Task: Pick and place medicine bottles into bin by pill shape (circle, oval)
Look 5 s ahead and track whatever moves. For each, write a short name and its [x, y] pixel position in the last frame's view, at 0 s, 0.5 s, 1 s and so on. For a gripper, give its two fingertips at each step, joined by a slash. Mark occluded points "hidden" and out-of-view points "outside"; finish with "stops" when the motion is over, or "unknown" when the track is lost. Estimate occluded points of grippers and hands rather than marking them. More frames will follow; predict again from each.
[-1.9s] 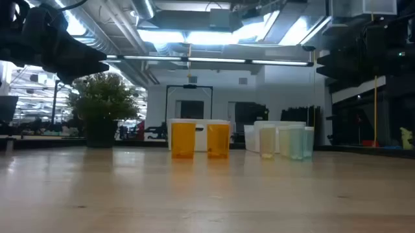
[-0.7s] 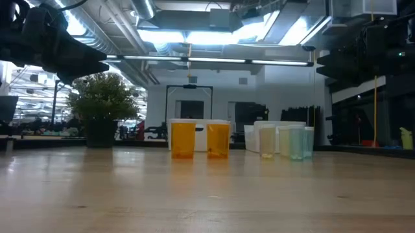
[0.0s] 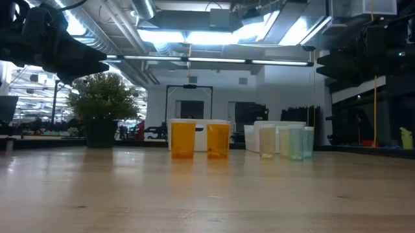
robot's right gripper: [317, 62]/[316, 71] [317, 62]/[316, 71] [317, 62]/[316, 71] [317, 62]/[316, 71] [317, 62]/[316, 71] [317, 51]/[316, 62] [318, 46]/[316, 59] [316, 55]/[317, 68] [316, 59]/[318, 72] [316, 58]/[317, 71] [316, 63]/[317, 76]

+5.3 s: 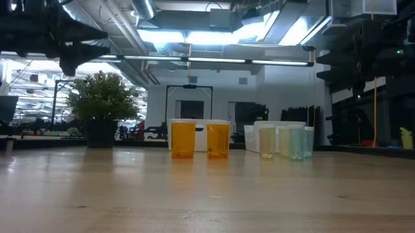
robot's left gripper: [111, 49]/[108, 35] [108, 21]/[103, 4] outside [176, 25]/[179, 16] [178, 42]/[183, 35] [177, 46]/[184, 39] stops
robot's right gripper: [316, 62]/[316, 75] [316, 63]/[316, 76] [315, 64]/[317, 76] [318, 55]/[315, 72] [322, 28]/[316, 48] [328, 93]/[324, 101] [329, 130]/[324, 133] [308, 131]/[307, 132] [302, 128]/[302, 130] [304, 129]/[304, 130] [306, 132]/[305, 132]

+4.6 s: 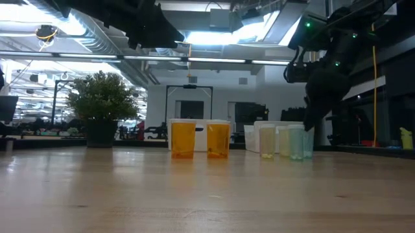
pale blue medicine bottle: [307, 142] [307, 142] [307, 142] [307, 142] [307, 142] [302, 119] [263, 82] hidden hidden hidden hidden
robot's right gripper: [305, 130]/[305, 131] [307, 133]/[306, 134] [306, 144]/[305, 144] [306, 139]/[304, 138] [305, 138]/[304, 138] [299, 111]/[299, 110] [263, 79]/[265, 79] [268, 121]/[271, 120] [267, 130]/[270, 130] stops

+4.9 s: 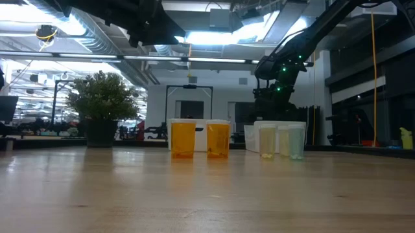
robot's right gripper: [267, 130]/[271, 129] [266, 130]/[270, 129] [263, 129]/[270, 128] [263, 107]/[269, 108] [297, 67]/[296, 73] [336, 91]/[335, 95] [326, 104]/[326, 109] [311, 100]/[311, 103] [306, 97]/[309, 102] [312, 124]/[316, 126] [292, 136]/[295, 136]

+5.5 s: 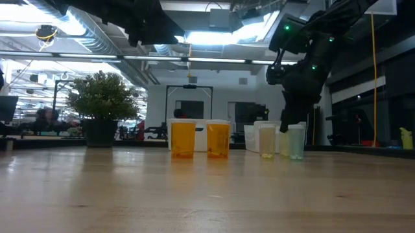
pale yellow medicine bottle: [285, 141] [281, 125] [276, 110] [272, 94] [269, 110] hidden hidden hidden hidden hidden hidden
robot's right gripper: [282, 131]/[285, 132] [283, 131]/[285, 132] [283, 131]/[284, 132] [269, 85]/[270, 85] [259, 87]/[262, 88] [269, 127]/[273, 127] [269, 132]/[274, 132] [263, 101]/[268, 103] [280, 92]/[278, 97] [277, 108]/[274, 109] [278, 124]/[276, 123]

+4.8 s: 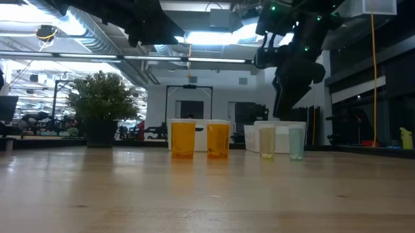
pale pink medicine bottle: [267, 141] [267, 141] [267, 141] [267, 141] [265, 141] [265, 141] [261, 98] [274, 100] [285, 125] hidden hidden
robot's right gripper: [279, 118]/[276, 117] [276, 131]/[275, 129] [270, 130]/[269, 129] [264, 128]/[264, 127] [261, 133]/[261, 131] [260, 134]/[260, 133] [258, 91]/[258, 91] [270, 94]/[273, 93] [282, 118]/[286, 117] [279, 123]/[282, 123] [280, 124]/[282, 124]

